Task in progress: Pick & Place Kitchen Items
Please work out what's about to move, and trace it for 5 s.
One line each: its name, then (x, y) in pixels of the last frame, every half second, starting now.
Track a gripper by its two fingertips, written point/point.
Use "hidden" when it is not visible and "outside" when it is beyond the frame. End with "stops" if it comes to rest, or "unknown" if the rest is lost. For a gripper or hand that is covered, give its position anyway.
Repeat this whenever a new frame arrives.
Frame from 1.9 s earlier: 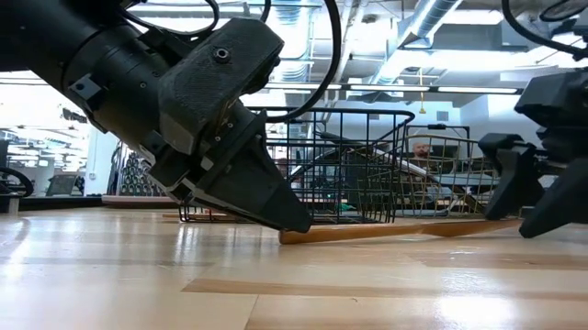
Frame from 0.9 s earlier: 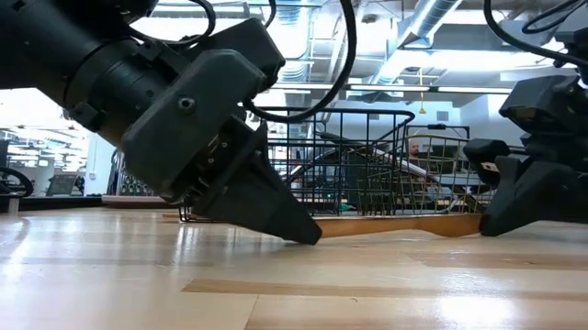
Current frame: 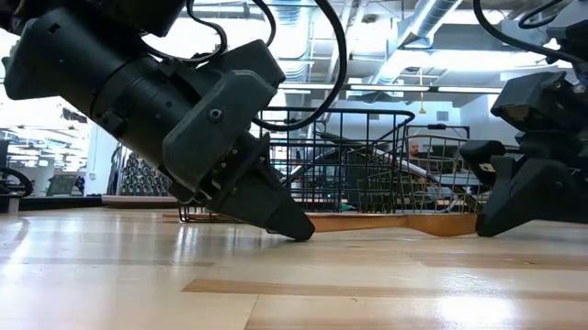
wooden spatula: (404, 224) (409, 209) (418, 166) (403, 156) (388, 147) (377, 122) (360, 63) (334, 50) (307, 126) (300, 164) (306, 178)
robot's left gripper: (312, 247)/(313, 247) (314, 212)/(314, 212) (319, 135)/(319, 135) (320, 40)/(320, 40) (319, 45)/(319, 45) (322, 28)/(322, 28) outside outside (253, 91)/(253, 91) (255, 107)/(255, 107) (258, 123)/(258, 123)
robot's right gripper: (489, 239)/(488, 239) (475, 139)/(464, 141) outside outside outside outside/(409, 14) outside outside outside outside outside

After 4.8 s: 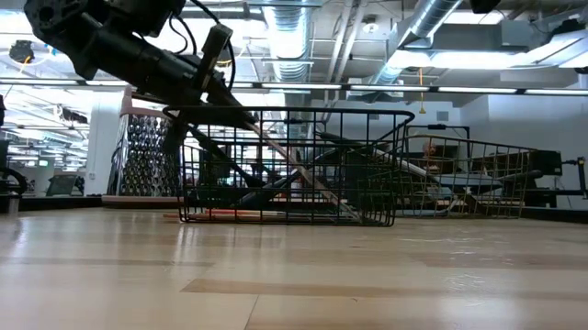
wooden spatula: (304, 171) (308, 189) (304, 208) (300, 216) stops
robot's left gripper: (257, 121)/(257, 121) (259, 122)/(261, 118) (255, 113)/(265, 89) outside outside outside outside outside (140, 8)/(140, 8) stops
robot's right gripper: outside outside outside outside outside outside outside (481, 6)/(481, 6) (480, 38)/(480, 38) (478, 50)/(476, 53) (478, 50)/(476, 53)

